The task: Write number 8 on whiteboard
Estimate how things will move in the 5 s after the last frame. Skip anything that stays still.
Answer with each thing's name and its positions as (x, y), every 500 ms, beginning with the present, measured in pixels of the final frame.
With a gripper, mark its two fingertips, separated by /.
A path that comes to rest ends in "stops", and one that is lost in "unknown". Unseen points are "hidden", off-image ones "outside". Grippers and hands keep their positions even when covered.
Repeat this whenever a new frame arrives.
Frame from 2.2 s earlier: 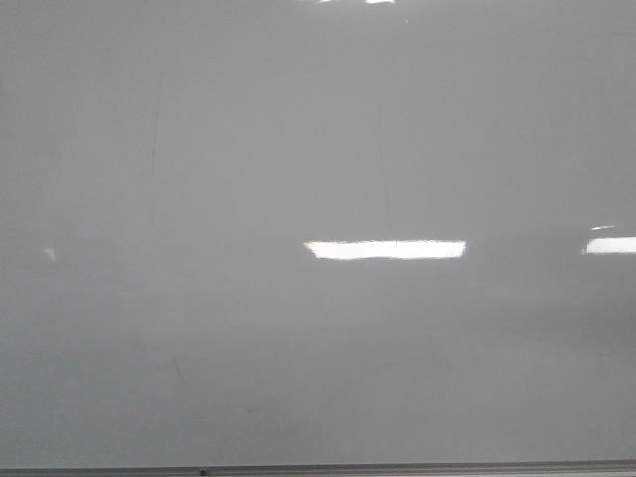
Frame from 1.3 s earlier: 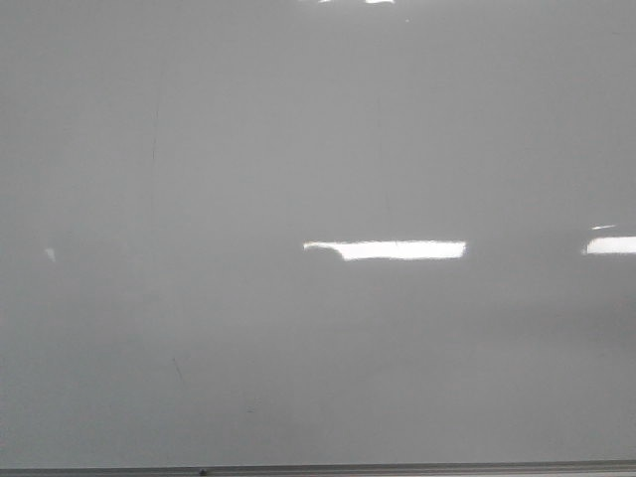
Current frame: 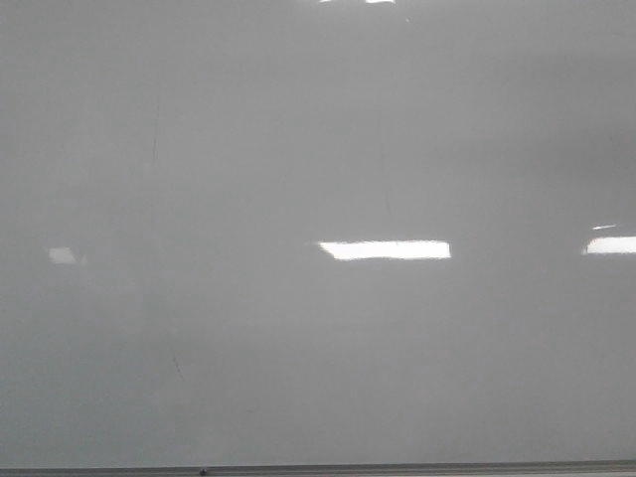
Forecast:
black whiteboard marker with taped red piece: hidden hidden hidden hidden hidden hidden hidden (24, 104) (112, 133) (221, 172) (238, 184)
robot's left gripper: outside outside outside outside outside outside outside outside (102, 174)/(104, 182) (205, 236)/(202, 251) (210, 238)/(207, 253)
robot's right gripper: outside outside outside outside outside outside outside outside outside (497, 119)/(485, 91) (315, 151)/(330, 130)

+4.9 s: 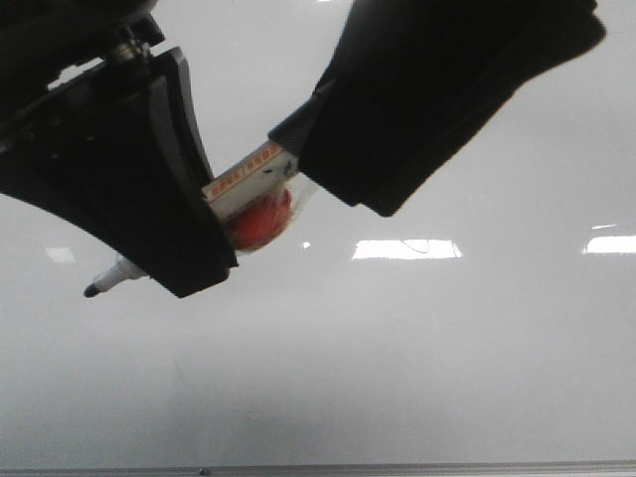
black whiteboard marker with taped red piece: (237, 185) (245, 178) (353, 115) (463, 51) (510, 14) (461, 31) (466, 106) (432, 111) (435, 40) (415, 104) (414, 130)
robot's left gripper: (209, 239)/(205, 255) (219, 229)/(217, 245) (217, 189)/(208, 239) outside outside outside outside outside outside outside (308, 130)/(325, 185)
robot's right gripper: (326, 155)/(339, 130) (304, 134)/(315, 124) (307, 133)/(315, 124) outside outside (476, 5)/(496, 6) (461, 63)/(480, 64) (442, 115)/(461, 113) (457, 12)/(476, 13) (453, 52)/(463, 45) (520, 75)/(512, 66)

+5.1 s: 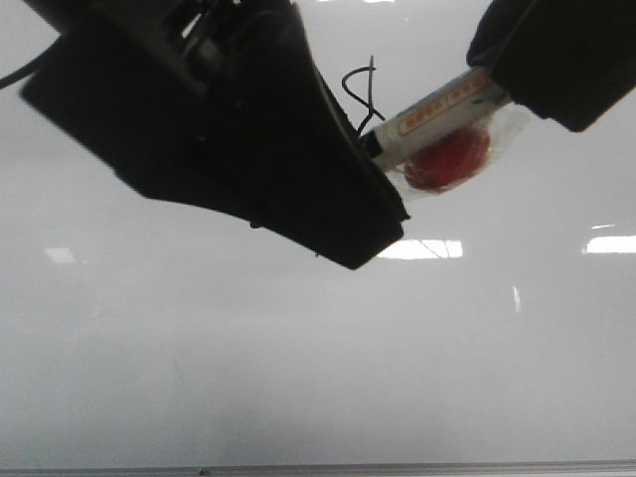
black whiteboard marker with taped red piece: (415, 132) (405, 120) (201, 50) hidden hidden hidden hidden hidden hidden hidden hidden
robot's left gripper: (339, 148)/(366, 205) (355, 174)/(362, 190) (216, 107)/(222, 116) outside outside outside outside outside outside outside outside
robot's right gripper: (517, 72)/(508, 63) (503, 59)/(497, 51) (616, 32)/(617, 19) outside outside outside outside outside outside stops

